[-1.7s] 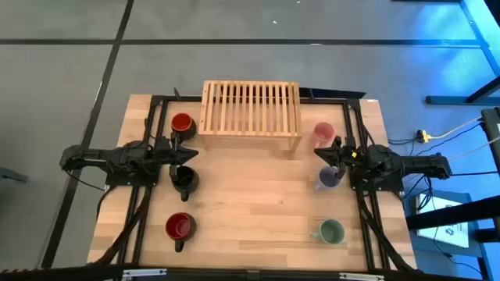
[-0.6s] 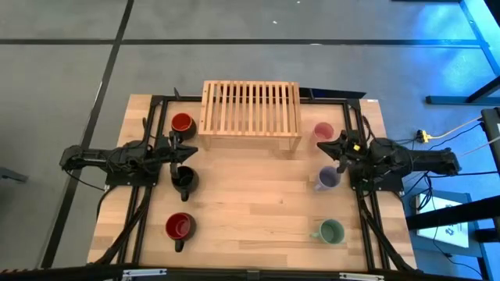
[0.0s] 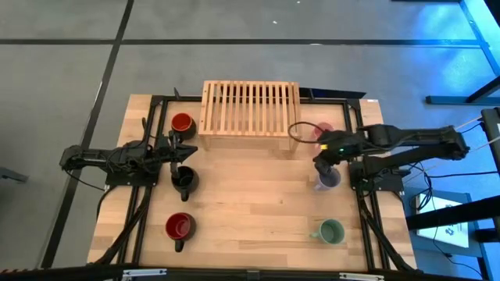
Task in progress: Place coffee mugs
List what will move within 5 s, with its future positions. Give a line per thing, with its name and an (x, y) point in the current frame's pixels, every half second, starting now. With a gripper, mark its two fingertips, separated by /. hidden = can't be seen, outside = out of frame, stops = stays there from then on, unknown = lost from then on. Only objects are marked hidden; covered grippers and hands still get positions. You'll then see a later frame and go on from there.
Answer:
lavender mug: (327, 179) (327, 179) (327, 179) (326, 177) hidden hidden (293, 114) (284, 93) (293, 88) stops
robot's right gripper: (313, 162)/(313, 162) (312, 177)/(319, 175) (312, 182)/(322, 178) (315, 181)/(318, 179) (314, 179)/(314, 179) (300, 159)/(300, 158) (289, 118)/(289, 118) (284, 102)/(284, 102) (294, 96)/(294, 96) (288, 99)/(288, 99) (286, 99)/(287, 97)

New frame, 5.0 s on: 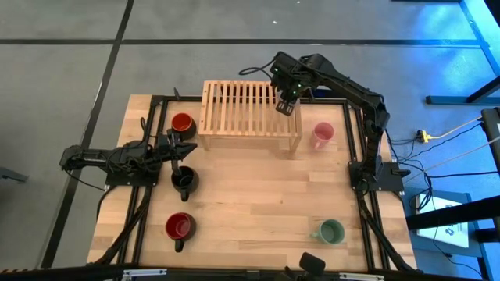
robot's right gripper: (286, 99)/(287, 97) (283, 96)/(287, 89) (285, 87)/(291, 78) (305, 91)/(312, 83) (328, 120)/(338, 116) (317, 147)/(326, 147) (316, 144)/(325, 146) (311, 139)/(320, 141) (320, 142)/(329, 144) (317, 141)/(327, 142) (321, 141)/(322, 141)

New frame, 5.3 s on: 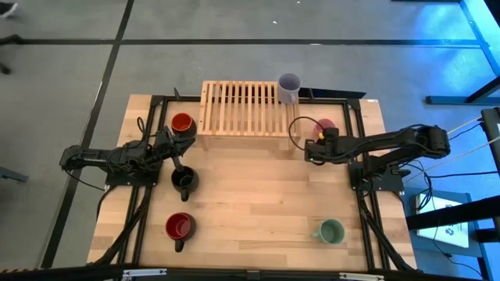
pink mug: (323, 132) (316, 145) (309, 162) (292, 172) (272, 128) (256, 93) (260, 89) stops
robot's right gripper: (323, 142)/(324, 142) (320, 155)/(321, 155) (315, 172)/(316, 171) (300, 182)/(301, 182) (270, 146)/(271, 146) (261, 104)/(262, 104) (264, 100)/(265, 100) (265, 97)/(266, 97) (259, 98)/(268, 96) (259, 121)/(271, 115) (280, 187)/(291, 178)

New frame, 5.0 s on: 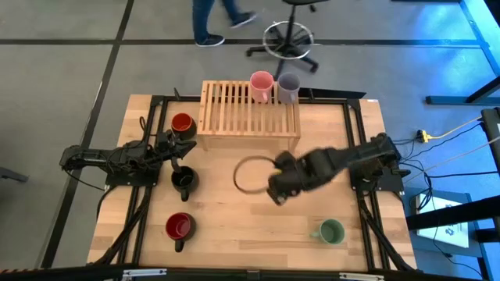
green mug: (330, 232) hidden hidden hidden hidden (273, 185) (273, 184) (272, 184) (272, 183) (271, 183) (269, 180)
robot's right gripper: (280, 187)/(291, 178) (314, 227)/(328, 224) (314, 227)/(327, 227) (317, 224)/(317, 224) (282, 203)/(282, 203) (265, 190)/(265, 190) (263, 192)/(266, 190) (267, 195)/(276, 188) (272, 199)/(281, 194) (271, 199)/(279, 194) (269, 194)/(274, 191)

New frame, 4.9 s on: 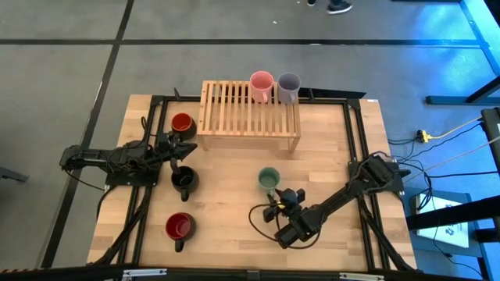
green mug: (269, 180) (264, 176) (243, 165) (232, 123) (234, 99) (236, 88) stops
robot's right gripper: (268, 195)/(275, 191) (268, 190)/(270, 189) (247, 179)/(248, 179) (236, 129)/(237, 129) (237, 103)/(238, 103) (235, 99)/(236, 99) (235, 98)/(237, 97) (231, 99)/(240, 97) (229, 141)/(240, 134) (265, 199)/(275, 190) (287, 210)/(297, 202)

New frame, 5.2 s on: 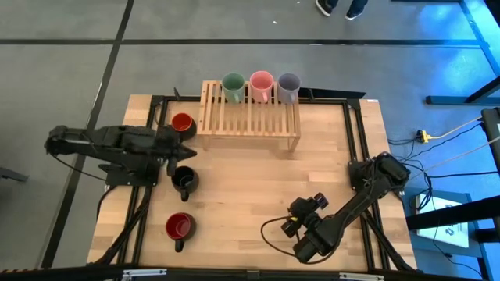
all-black mug: (185, 182) (185, 182) (185, 182) (185, 182) (188, 182) (203, 183) (226, 173) (230, 162) (232, 158) (233, 157) (244, 155)
robot's left gripper: (197, 154)/(197, 154) (190, 167)/(191, 169) (181, 163)/(183, 171) (186, 163)/(187, 171) (187, 167)/(188, 170) (196, 171)/(196, 172) (219, 161)/(219, 161) (221, 152)/(221, 152) (222, 148)/(222, 149) (223, 148)/(224, 148) (220, 142)/(223, 146)
robot's right gripper: (288, 208)/(298, 199) (292, 203)/(302, 194) (292, 202)/(302, 193) (292, 201)/(302, 192) (292, 200)/(301, 191) (287, 195)/(296, 186) (273, 182)/(282, 170) (245, 180)/(250, 166) (237, 173)/(242, 161) (239, 164)/(240, 162) (250, 164)/(251, 162)

